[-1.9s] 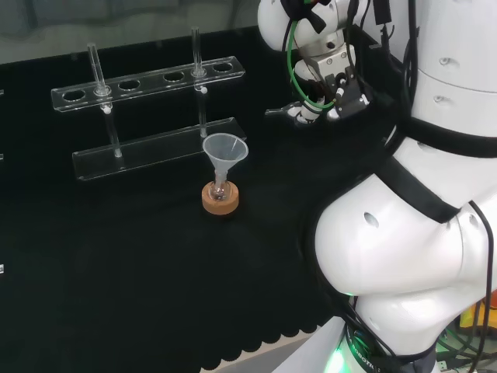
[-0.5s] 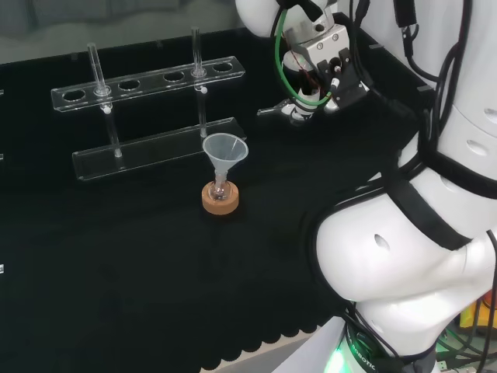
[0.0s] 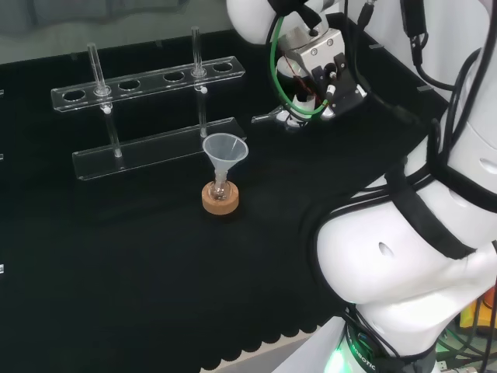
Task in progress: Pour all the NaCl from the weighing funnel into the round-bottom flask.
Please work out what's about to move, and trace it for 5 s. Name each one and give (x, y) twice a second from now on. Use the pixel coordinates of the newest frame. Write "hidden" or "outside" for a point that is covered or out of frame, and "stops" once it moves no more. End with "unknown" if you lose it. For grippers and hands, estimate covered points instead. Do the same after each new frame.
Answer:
clear glass weighing funnel: (276, 115) (268, 125) (263, 131) (260, 131) (258, 131) (257, 131) (256, 131) (255, 131) (254, 130) stops
robot's hand: (294, 120) (286, 129) (284, 134) (280, 131) (278, 130) (278, 130) (277, 129) (274, 128) (273, 126) stops

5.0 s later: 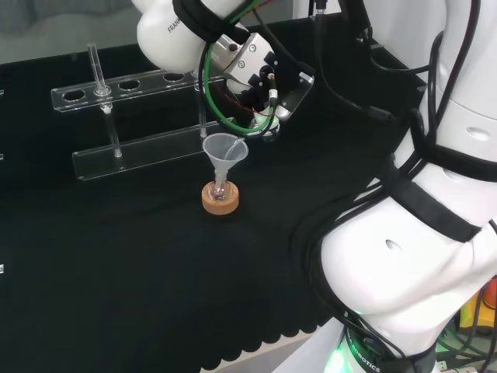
robot's hand: (271, 124) (272, 123) (272, 122) (263, 104) (265, 103) (278, 118) (269, 120) (266, 118) (265, 116) (263, 115) (262, 114)

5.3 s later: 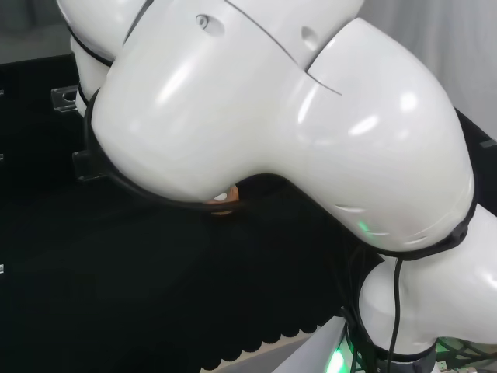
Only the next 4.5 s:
robot's hand: (259, 114) (257, 111) (257, 111) (258, 110) (259, 111) (259, 110) (265, 110) (268, 107) (277, 105) (282, 105)

